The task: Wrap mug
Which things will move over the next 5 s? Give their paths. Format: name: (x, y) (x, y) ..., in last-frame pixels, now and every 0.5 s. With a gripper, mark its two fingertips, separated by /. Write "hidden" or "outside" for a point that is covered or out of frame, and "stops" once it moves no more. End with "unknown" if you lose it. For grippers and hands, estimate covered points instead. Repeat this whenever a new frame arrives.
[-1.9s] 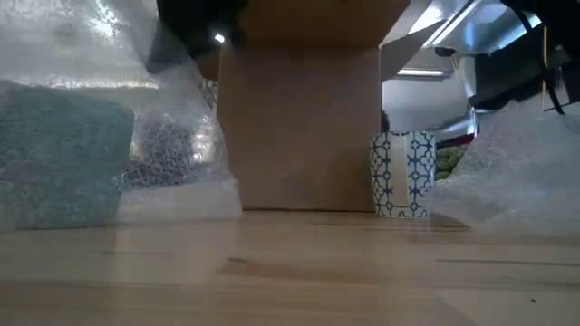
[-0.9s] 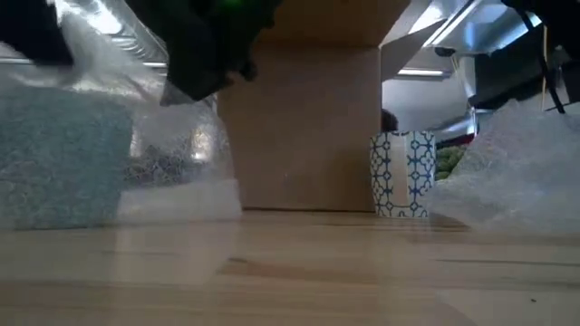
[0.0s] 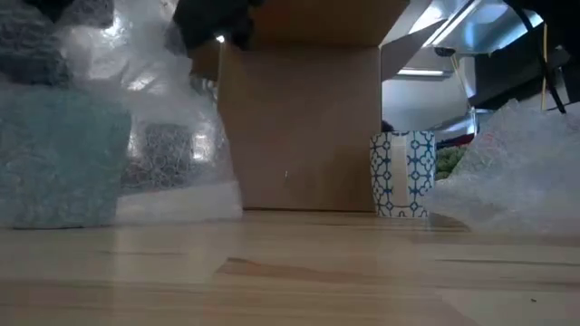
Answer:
bubble wrap sheet: (107, 118) (109, 116) (109, 116) (109, 120) (108, 130) (107, 137) (108, 140) (110, 142) (111, 145) (118, 139) (132, 134)
left gripper: (69, 92)/(43, 96) (69, 94)/(43, 97) (69, 94)/(43, 97) (69, 94)/(43, 97) (82, 85)/(57, 90) (101, 72)/(77, 80) outside (31, 72)/(16, 82) (80, 98)/(53, 100) (62, 89)/(36, 89) (52, 63)/(24, 64)
right gripper: (166, 53)/(178, 54) (323, 71)/(332, 70) (320, 59)/(328, 58) outside (108, 79)/(124, 84) (115, 92)/(132, 100) (114, 91)/(132, 100) (114, 91)/(132, 99) (112, 91)/(132, 98) (125, 80)/(140, 86) (139, 55)/(157, 63)

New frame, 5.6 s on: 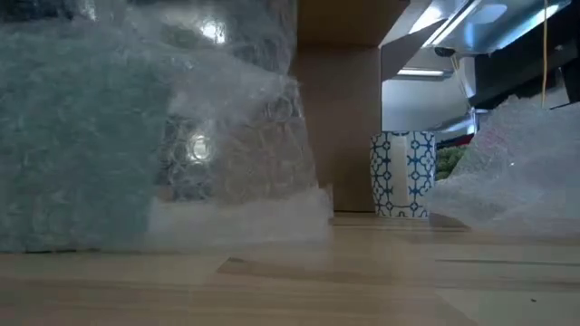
teal mug: (76, 142) (66, 139) (72, 145) (88, 145) (97, 144) (96, 143) (104, 143) (102, 144) (97, 144) stops
bubble wrap sheet: (148, 129) (142, 130) (138, 133) (150, 135) (159, 134) (153, 135) (150, 139) (150, 138) (155, 137) stops
left gripper: (45, 34)/(14, 36) (26, 32)/(4, 32) (23, 36)/(3, 36) (64, 56)/(34, 56) (81, 63)/(48, 63) (79, 53)/(51, 52) (74, 43)/(57, 41) (68, 44)/(50, 41) (62, 45)/(40, 42) (56, 47)/(29, 43) (67, 45)/(23, 46)
right gripper: (159, 36)/(179, 47) (113, 33)/(139, 40) (109, 38)/(134, 50) (120, 43)/(143, 52) (128, 41)/(152, 49) (124, 39)/(147, 45) (139, 50)/(160, 56) (137, 49)/(160, 55) (144, 43)/(168, 49) (151, 37)/(175, 43) (150, 37)/(174, 44)

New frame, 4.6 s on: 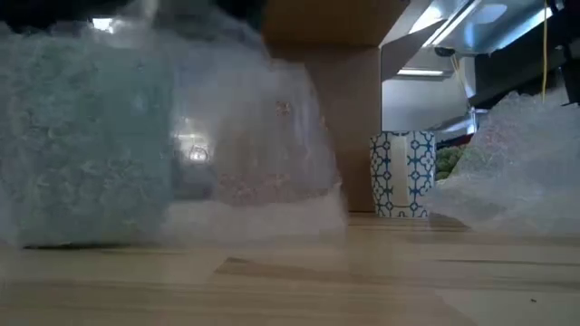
teal mug: (92, 144) (95, 142) (98, 140) (101, 139) (106, 140) (111, 141) (116, 142) (122, 142) (128, 142) (123, 143) (118, 143)
bubble wrap sheet: (160, 136) (157, 137) (153, 139) (150, 140) (153, 140) (156, 140) (159, 140) (162, 140) (165, 140) stops
left gripper: (54, 47)/(27, 43) (70, 44)/(22, 46) (86, 41)/(16, 49) (101, 38)/(11, 53) (105, 42)/(28, 52) (108, 46)/(45, 51) (111, 50)/(62, 50) (126, 47)/(67, 47) (140, 43)/(72, 43) (129, 39)/(82, 38) (118, 34)/(92, 32)
right gripper: (152, 36)/(177, 42) (149, 38)/(173, 44) (146, 39)/(169, 46) (143, 41)/(165, 49) (147, 42)/(169, 50) (150, 43)/(173, 50) (154, 43)/(177, 51) (159, 44)/(181, 52) (163, 45)/(185, 53) (166, 40)/(189, 49) (168, 35)/(194, 46)

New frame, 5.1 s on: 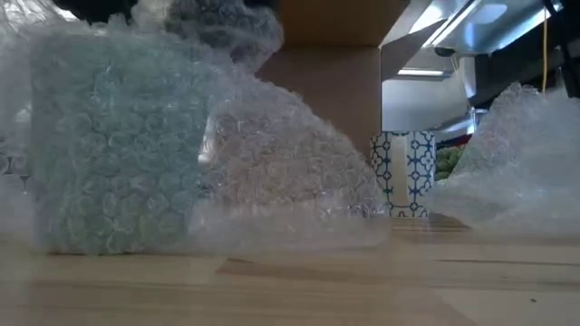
teal mug: (117, 143) (117, 143) (126, 141) (117, 143) (119, 142) (109, 141) (80, 143) (78, 145) (90, 141) (104, 146) (104, 146)
bubble wrap sheet: (168, 138) (166, 135) (167, 137) (164, 140) (158, 140) (151, 139) (143, 138) (142, 145) (140, 145) (152, 142) (152, 139)
right gripper: (169, 34)/(195, 45) outside (154, 41)/(181, 53) (149, 43)/(179, 55) (148, 53)/(178, 65) (129, 54)/(160, 65) (95, 45)/(127, 54) (71, 54)/(104, 59) (101, 59)/(134, 65) (98, 54)/(129, 59) (177, 14)/(268, 16)

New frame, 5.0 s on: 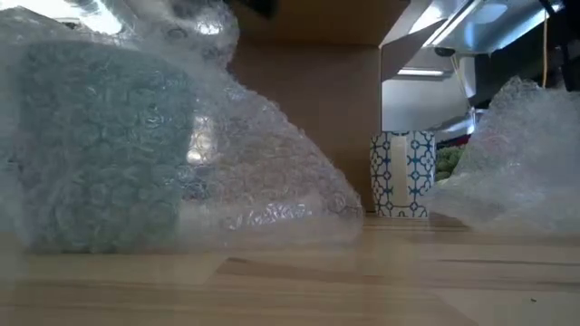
teal mug: (104, 146) (104, 146) (85, 142) (81, 143) (83, 144) (66, 140) (57, 139) stops
bubble wrap sheet: (152, 139) (152, 139) (137, 144) (144, 140) (142, 142) (128, 146) (124, 149) stops
left gripper: outside (168, 38)/(118, 38) (112, 53)/(78, 53) (110, 33)/(77, 27) (101, 36)/(75, 33) (74, 38)/(47, 38) (64, 42)/(37, 41) outside outside (82, 38)/(53, 33) (87, 25)/(65, 20)
right gripper: (177, 14)/(268, 16) (290, 40)/(313, 38) outside (307, 9)/(315, 9) (301, 6)/(309, 6) (208, 30)/(221, 27) (142, 49)/(162, 50) (126, 51)/(151, 54) stops

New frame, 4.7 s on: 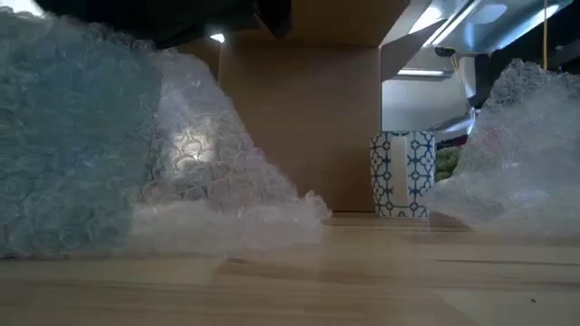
bubble wrap sheet: (123, 148) (123, 148) (121, 148) (121, 146) (122, 146) (126, 148) (126, 147) (133, 143) (135, 141) stops
left gripper: (91, 36)/(65, 27) (85, 25)/(62, 21) (77, 41)/(45, 36) (85, 35)/(53, 29) (92, 29)/(67, 21) (82, 37)/(51, 30) (86, 32)/(54, 25) outside outside outside outside
right gripper: (122, 51)/(150, 54) (124, 51)/(151, 55) (124, 53)/(150, 57) (123, 51)/(150, 55) (123, 51)/(150, 54) (124, 51)/(151, 54) (122, 45)/(150, 50) (116, 23)/(141, 30) (127, 37)/(144, 40) (273, 164)/(288, 163) (276, 190)/(302, 186)

